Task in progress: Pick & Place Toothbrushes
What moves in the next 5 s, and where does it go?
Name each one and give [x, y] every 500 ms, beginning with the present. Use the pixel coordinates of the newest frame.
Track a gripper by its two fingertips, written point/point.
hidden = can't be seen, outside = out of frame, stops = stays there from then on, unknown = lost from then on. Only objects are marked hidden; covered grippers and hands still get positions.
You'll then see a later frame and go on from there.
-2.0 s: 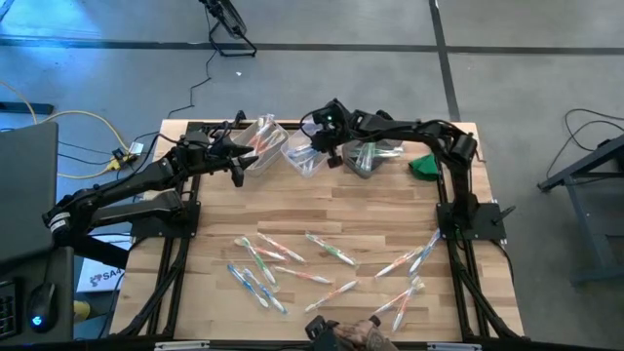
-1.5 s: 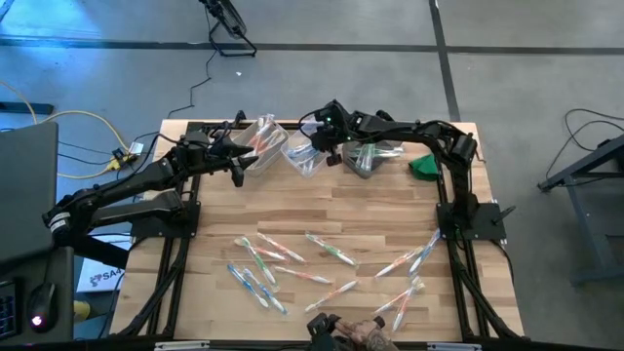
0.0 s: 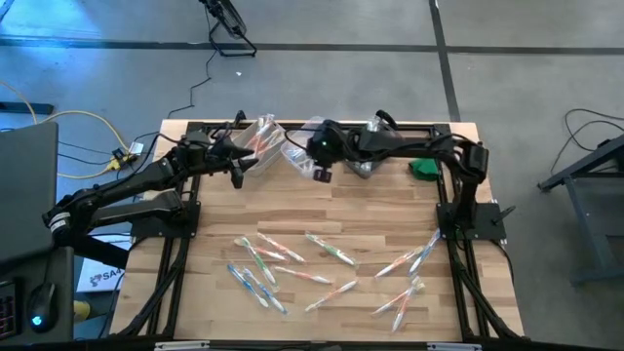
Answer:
robot's left gripper: [255, 152]/[259, 160] [254, 155]/[258, 163] [254, 155]/[258, 163] [256, 150]/[259, 158] [255, 149]/[259, 156] [261, 162]/[264, 171] stops
robot's right gripper: [312, 155]/[313, 149] [327, 161]/[328, 156] [351, 160]/[352, 155] [353, 158]/[354, 152] [355, 151]/[356, 146] [357, 155]/[357, 153] [354, 162]/[354, 161] [355, 158]/[355, 157] [357, 166]/[357, 165] [369, 189]/[370, 189] [370, 200]/[370, 200]

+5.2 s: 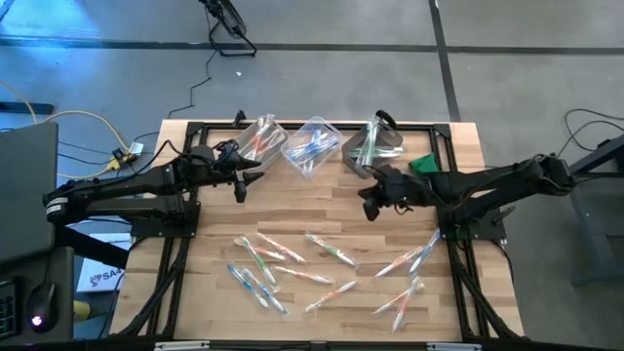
orange wrapped toothbrush: [398, 262] [398, 262] [398, 262] [398, 262] [398, 262] [396, 262] [386, 261] [379, 256] stops
robot's right gripper: [358, 194]/[359, 193] [361, 209]/[362, 209] [385, 237]/[385, 237] [402, 247]/[402, 247] [399, 258]/[402, 256] [397, 275]/[401, 264] [385, 270]/[388, 260] [371, 277]/[375, 271] [370, 263]/[371, 260] [372, 251]/[371, 247] [380, 254]/[378, 241]

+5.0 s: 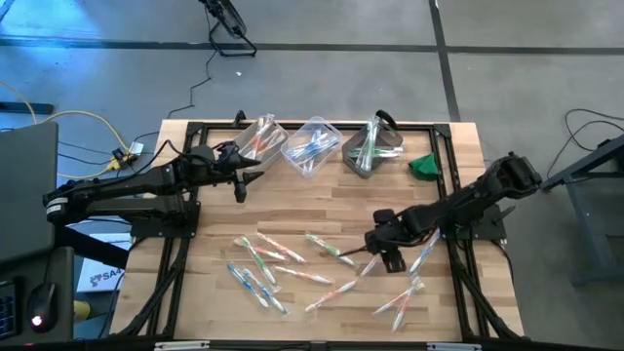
orange wrapped toothbrush: [378, 255] [380, 253] [378, 249] [375, 241] [372, 238] [371, 221] [349, 193] [322, 163] [309, 146] [305, 140] [304, 140]
green wrapped toothbrush: [331, 250] [331, 250] [329, 248] [316, 237] stops
robot's left gripper: [261, 163]/[264, 172] [261, 163]/[264, 172] [261, 163]/[264, 172] [261, 163]/[264, 172] [261, 163]/[264, 172] [261, 163]/[264, 172] [263, 155]/[266, 165] [271, 156]/[274, 165] [274, 143]/[277, 152] [264, 126]/[269, 133] [272, 136]/[276, 143]
robot's right gripper: [380, 254]/[378, 241] [385, 253]/[383, 241] [386, 248]/[386, 243] [385, 244]/[385, 243] [379, 240]/[379, 240] [381, 226]/[381, 225] [367, 197]/[367, 197] [328, 167]/[328, 166] [310, 152]/[310, 151] [310, 138]/[310, 138] [307, 148]/[307, 148]

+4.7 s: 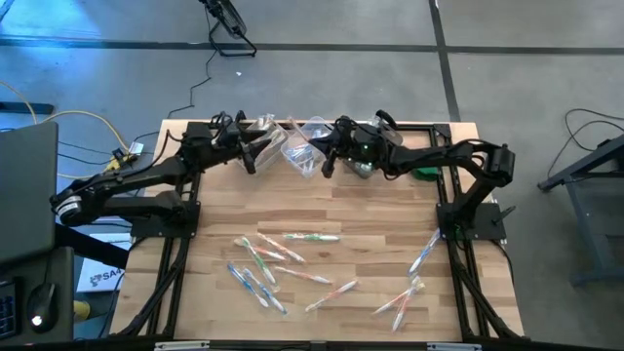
orange wrapped toothbrush: [305, 137] [303, 141] [301, 145] [301, 145] [301, 145] [301, 145] [301, 145] [301, 145] [300, 144] [299, 143] [289, 131]
robot's left gripper: [267, 132]/[271, 139] [281, 138]/[283, 147] [286, 136]/[287, 145] [286, 135]/[288, 144] [295, 134]/[297, 143] [298, 132]/[300, 142] [298, 134]/[300, 141] [299, 137]/[299, 138] [299, 138]/[299, 139] [298, 138]/[299, 139] [290, 126]/[291, 127]
robot's right gripper: [310, 141]/[310, 140] [307, 149]/[307, 149] [307, 149]/[307, 149] [307, 149]/[307, 149] [307, 149]/[307, 149] [307, 150]/[307, 150] [307, 150]/[307, 149] [307, 149]/[307, 149] [306, 152]/[306, 151] [305, 162]/[309, 147] [325, 153]/[332, 139]

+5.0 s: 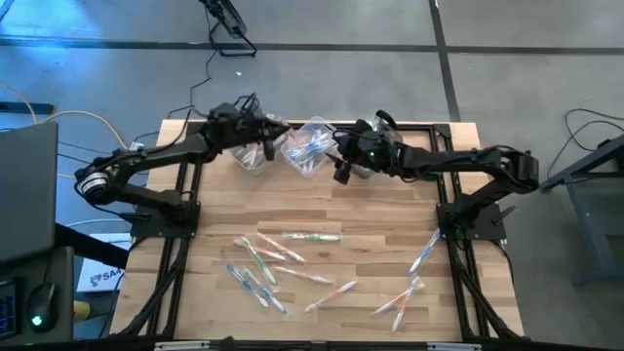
orange wrapped toothbrush: [289, 131] [259, 132] [257, 141] [257, 146] stops
robot's left gripper: [290, 126]/[291, 127] [259, 119]/[260, 120] [251, 131]/[251, 131] [255, 139]/[256, 139] [257, 136]/[261, 139] [254, 131]/[262, 138] [261, 124]/[266, 130] [257, 138]/[257, 138] [248, 148]/[248, 148] [246, 146]/[246, 146] [242, 157]/[242, 157]
robot's right gripper: [325, 153]/[332, 139] [331, 143]/[337, 133] [333, 144]/[338, 134] [334, 145]/[339, 136] [334, 145]/[339, 136] [334, 145]/[339, 136] [334, 145]/[339, 136] [337, 150]/[343, 141] [334, 146]/[339, 136] [323, 179]/[326, 169] [322, 225]/[323, 213]

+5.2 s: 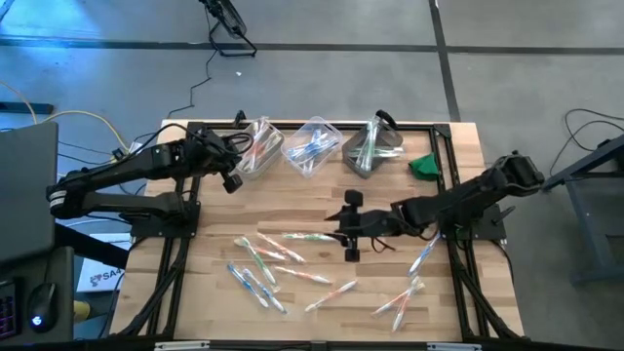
green wrapped toothbrush: [312, 237] [312, 237] [312, 237] [312, 237] [312, 237] [312, 236] [311, 229] [325, 206] [359, 168] [374, 145] [372, 137]
robot's right gripper: [325, 233]/[325, 220] [323, 233]/[324, 221] [323, 242]/[324, 231] [323, 242]/[324, 231] [323, 240]/[324, 230] [324, 237]/[324, 234] [324, 239]/[325, 237] [332, 212]/[333, 209] [368, 172]/[370, 170] [385, 157]/[387, 156] [374, 152]/[376, 151]

